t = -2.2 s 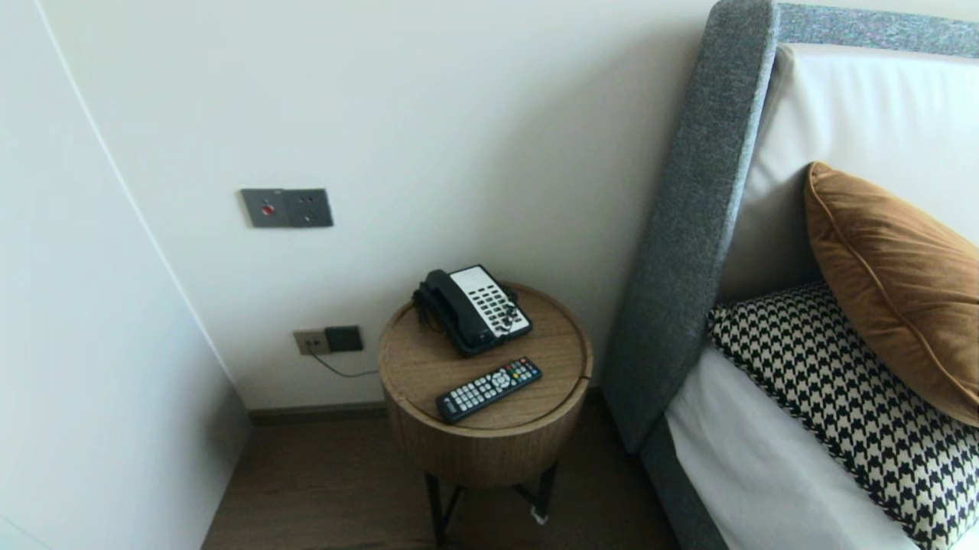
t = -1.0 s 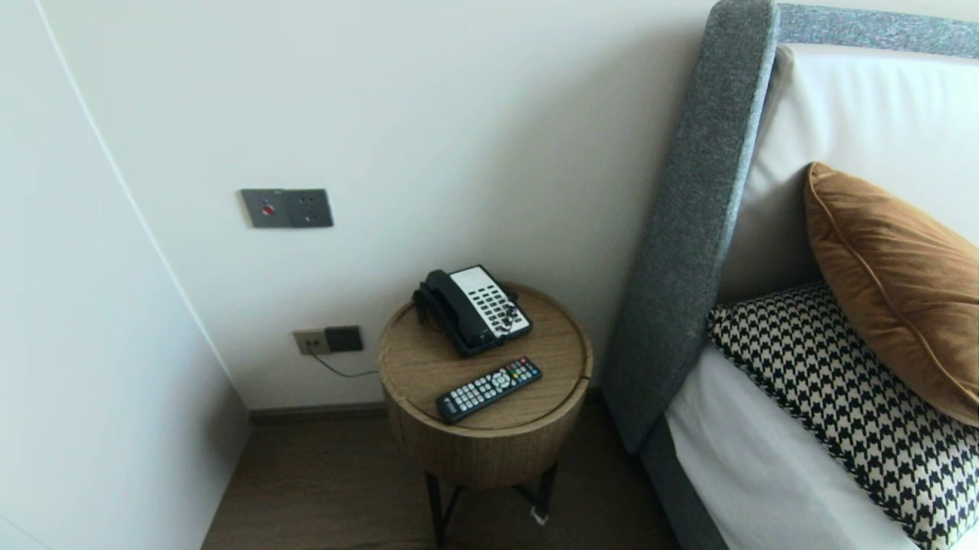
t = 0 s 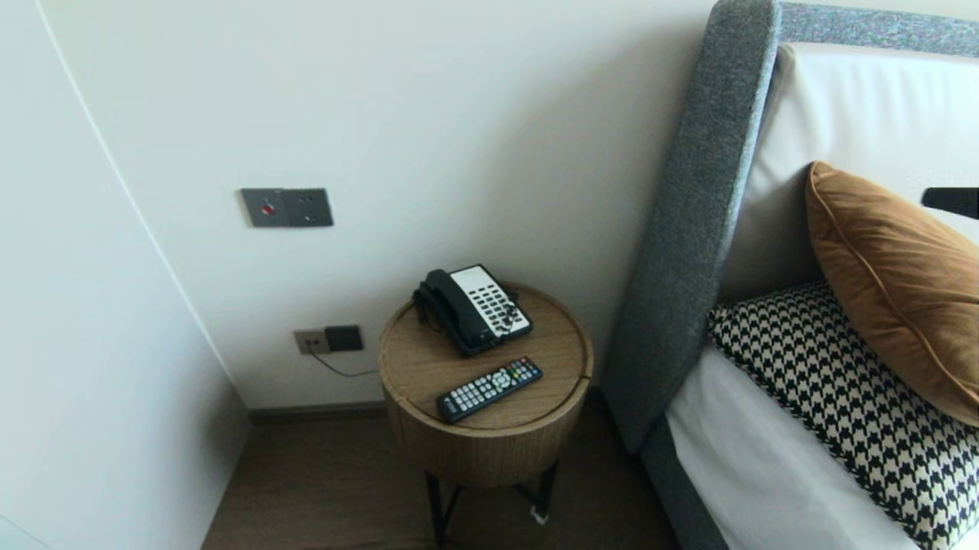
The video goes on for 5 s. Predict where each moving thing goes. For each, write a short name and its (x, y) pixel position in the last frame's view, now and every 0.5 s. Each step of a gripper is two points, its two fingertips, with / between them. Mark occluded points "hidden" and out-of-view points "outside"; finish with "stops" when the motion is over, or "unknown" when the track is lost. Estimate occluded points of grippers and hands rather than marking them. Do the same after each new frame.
curved wooden drawer: (488, 409) (488, 409) (488, 409) (488, 409) (488, 409) (488, 409) (488, 409) (489, 414) (493, 429) (498, 452) (504, 475)
robot's right gripper: (920, 193)/(923, 194) (724, 267)/(727, 267) (626, 376)/(628, 375) (580, 393)/(582, 393) (561, 382)/(563, 382) (557, 396)/(559, 396) (556, 404)/(558, 404) (558, 413)/(560, 413) (563, 432)/(565, 432) (577, 459)/(579, 459) (578, 495)/(580, 494)

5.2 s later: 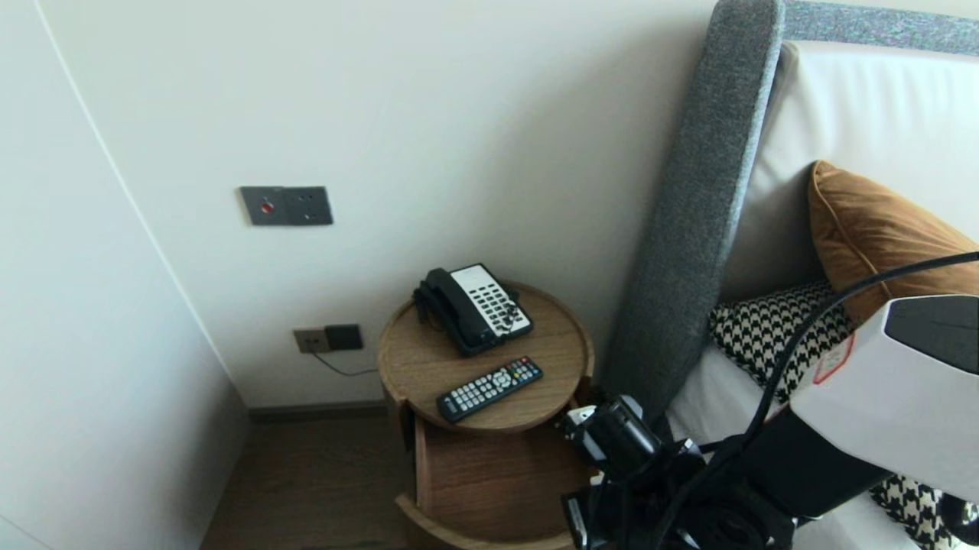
robot's right gripper: (583, 506)/(585, 505) (594, 508)/(596, 507) (554, 420)/(556, 419) (564, 352)/(570, 353) (522, 339)/(560, 359) (513, 346)/(564, 367) (503, 350)/(558, 368) (491, 359)/(547, 377) (483, 360)/(539, 379) (487, 363)/(544, 377) (478, 361)/(536, 375)

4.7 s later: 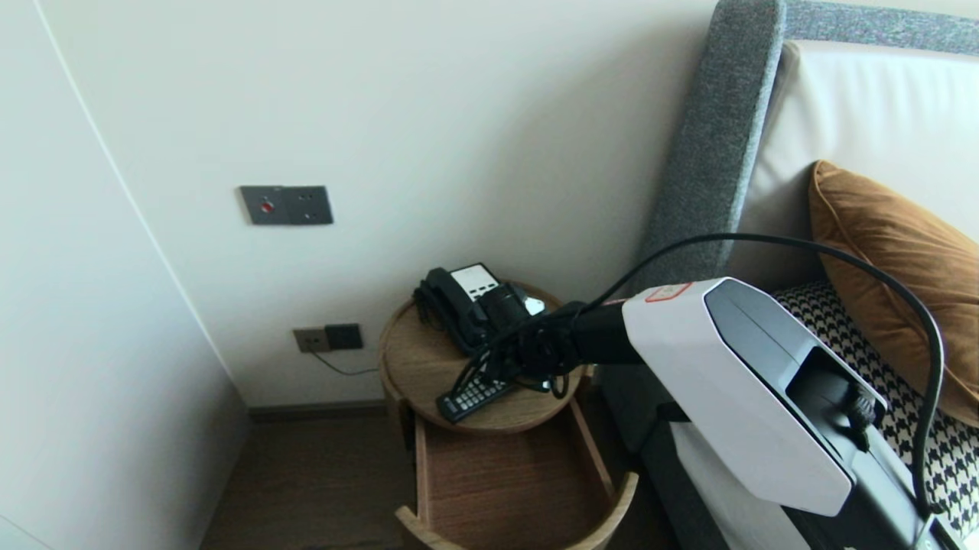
robot's right gripper: (480, 361)/(538, 375) (481, 361)/(539, 374) (480, 365)/(538, 375) (480, 372)/(540, 380) (479, 380)/(540, 387) (481, 378)/(543, 387) (481, 381)/(543, 390) (476, 385)/(537, 395) (469, 388)/(531, 399) (476, 391)/(520, 400) (483, 392)/(513, 397)

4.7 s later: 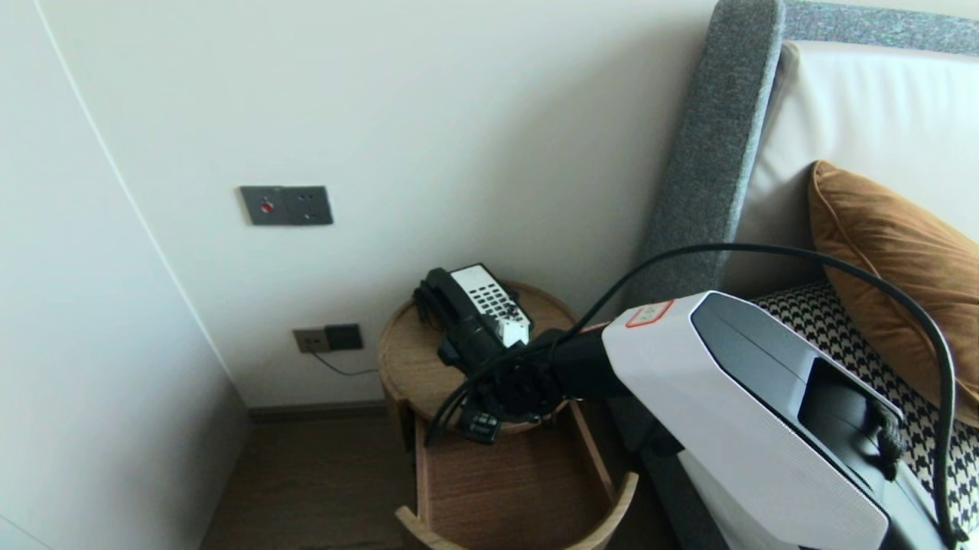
robot's right gripper: (482, 392)/(513, 398) (489, 395)/(519, 401) (512, 406)/(542, 411) (513, 397)/(544, 404) (532, 391)/(534, 391) (529, 386)/(531, 386) (498, 376)/(533, 384) (485, 376)/(536, 388) (479, 380)/(537, 392) stops

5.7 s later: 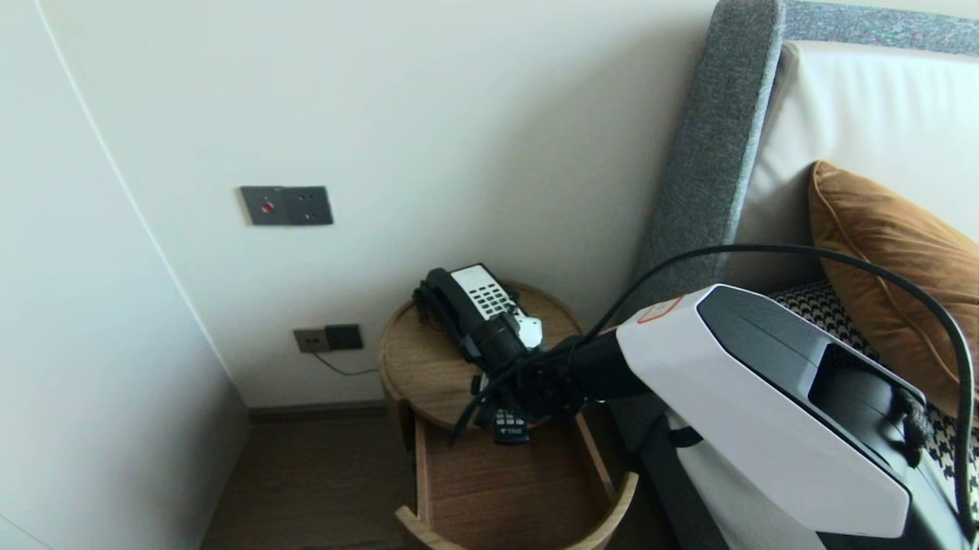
black remote control: (508, 396) (508, 397) (511, 398) (527, 404) (552, 412) (577, 420) (581, 438) (577, 446) (565, 445) (539, 444) (518, 456)
robot's right gripper: (483, 383)/(545, 391) (493, 386)/(531, 391) (500, 395)/(530, 398) (506, 385)/(537, 389) (517, 383)/(548, 387) (558, 406)/(593, 410) (564, 428)/(600, 429) (551, 437)/(584, 424) (553, 449)/(580, 423) (522, 447)/(543, 417) (505, 466)/(520, 432)

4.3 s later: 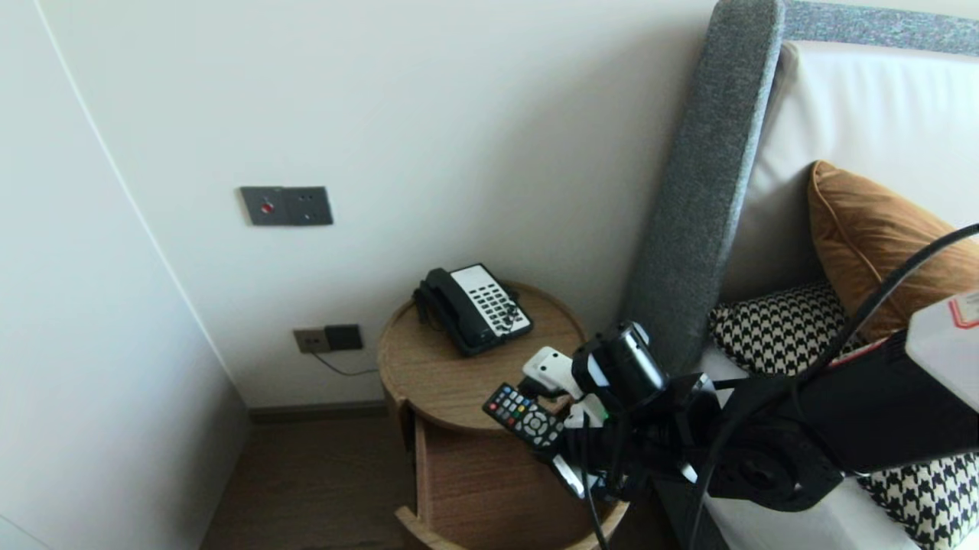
black remote control: (555, 443) (522, 446) (512, 467) (508, 478) (503, 483) (498, 487) (498, 492) stops
robot's right gripper: (539, 445)/(562, 417) (508, 454)/(528, 423) (505, 477)/(517, 441) (504, 487)/(514, 451) (502, 498)/(511, 462) (494, 500)/(503, 466) (495, 507)/(504, 474) (497, 511)/(506, 479) (495, 512)/(504, 481) (496, 511)/(505, 480) (494, 519)/(506, 475)

